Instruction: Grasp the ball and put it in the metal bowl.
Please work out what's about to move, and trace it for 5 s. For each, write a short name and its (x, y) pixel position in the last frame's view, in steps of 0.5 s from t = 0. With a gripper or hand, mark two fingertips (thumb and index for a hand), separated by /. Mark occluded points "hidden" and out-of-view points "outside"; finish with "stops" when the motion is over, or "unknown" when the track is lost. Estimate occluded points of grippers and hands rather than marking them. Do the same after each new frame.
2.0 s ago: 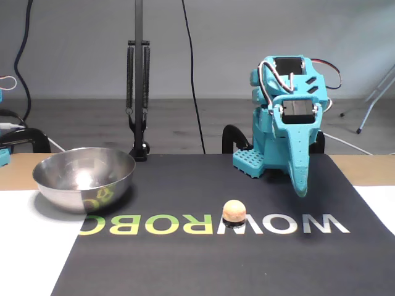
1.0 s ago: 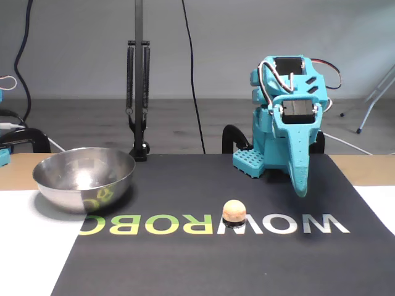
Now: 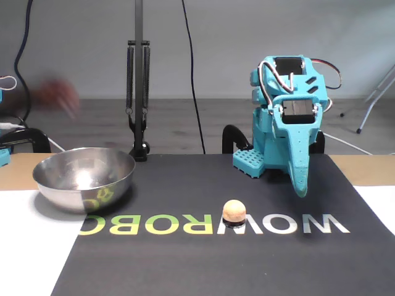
human hand: (63, 108)/(75, 117) outside (1, 80)/(5, 77) (1, 84)/(4, 78) (1, 83)/(5, 77) (1, 67)/(4, 62) outside outside outside outside outside
gripper: (301, 192)/(301, 192) (301, 192)/(301, 192) (301, 192)/(301, 192) (300, 193)/(300, 193) (300, 193)/(300, 193) (299, 191)/(299, 191) (297, 174)/(297, 174) (279, 147)/(279, 147) (253, 144)/(253, 144) (243, 148)/(243, 148) (243, 156)/(243, 156)

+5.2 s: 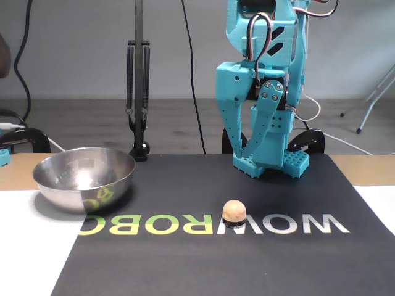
gripper: (243, 157)/(243, 157) (243, 167)/(243, 167) (241, 192)/(241, 192) (238, 192)/(238, 192) (234, 191)/(234, 191) (232, 192)/(242, 194) (232, 193)/(258, 197) (230, 193)/(257, 198) (230, 197)/(264, 203) stops

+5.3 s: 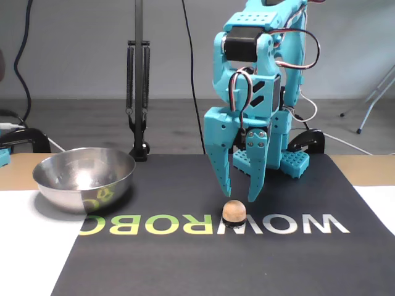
gripper: (231, 197)/(266, 202) (231, 197)/(273, 203) (228, 203)/(270, 209) (229, 204)/(271, 209) (229, 213)/(270, 219) (227, 212)/(268, 219) (227, 212)/(268, 219) (229, 202)/(270, 208) (232, 202)/(272, 208) (232, 202)/(273, 208) (227, 209)/(269, 216)

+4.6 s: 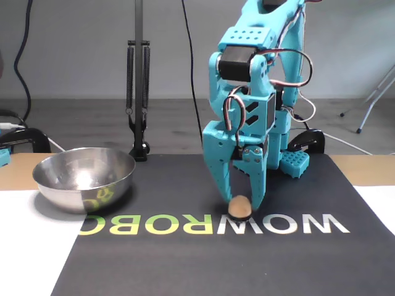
orange ball with black base: (239, 208) (237, 210) (232, 206) (220, 181) (207, 156) (197, 145) (181, 143) (159, 141) (143, 146) (121, 152) (105, 156)
gripper: (233, 203)/(273, 209) (227, 209)/(269, 216) (227, 210)/(262, 216) (219, 189)/(254, 195) (204, 149)/(236, 157) (200, 145)/(220, 158) (190, 142)/(206, 155) (172, 145)/(161, 156) (149, 146)/(121, 151) (130, 157)/(100, 164) (114, 161)/(82, 168)

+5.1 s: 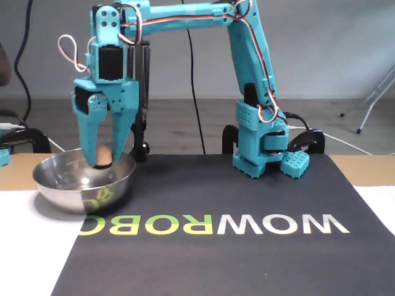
orange ball with black base: (102, 157) (101, 160) (101, 161) (101, 161) (101, 161) (101, 161) (99, 161) (96, 162) (96, 162) (97, 163) (103, 171)
gripper: (112, 162)/(79, 168) (111, 166)/(78, 173) (110, 166)/(78, 173) (110, 166)/(78, 173) (110, 166)/(78, 173) (110, 166)/(74, 174) (106, 166)/(68, 174) stops

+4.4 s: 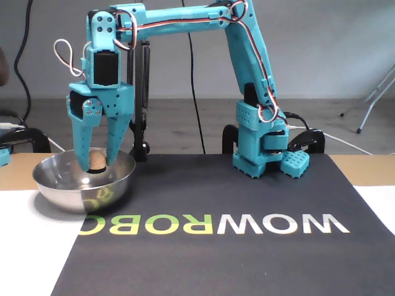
orange ball with black base: (96, 162) (102, 169) (108, 177) (111, 184) (102, 188) (92, 191) (85, 195) hidden hidden hidden hidden
gripper: (106, 166)/(68, 173) (106, 168)/(68, 175) (106, 167)/(62, 176) (107, 164)/(49, 175) (106, 168)/(80, 174) (108, 166)/(108, 166) (120, 159)/(120, 159) (153, 146)/(153, 146) (194, 146)/(194, 146) (257, 157)/(257, 157) (316, 158)/(316, 158)

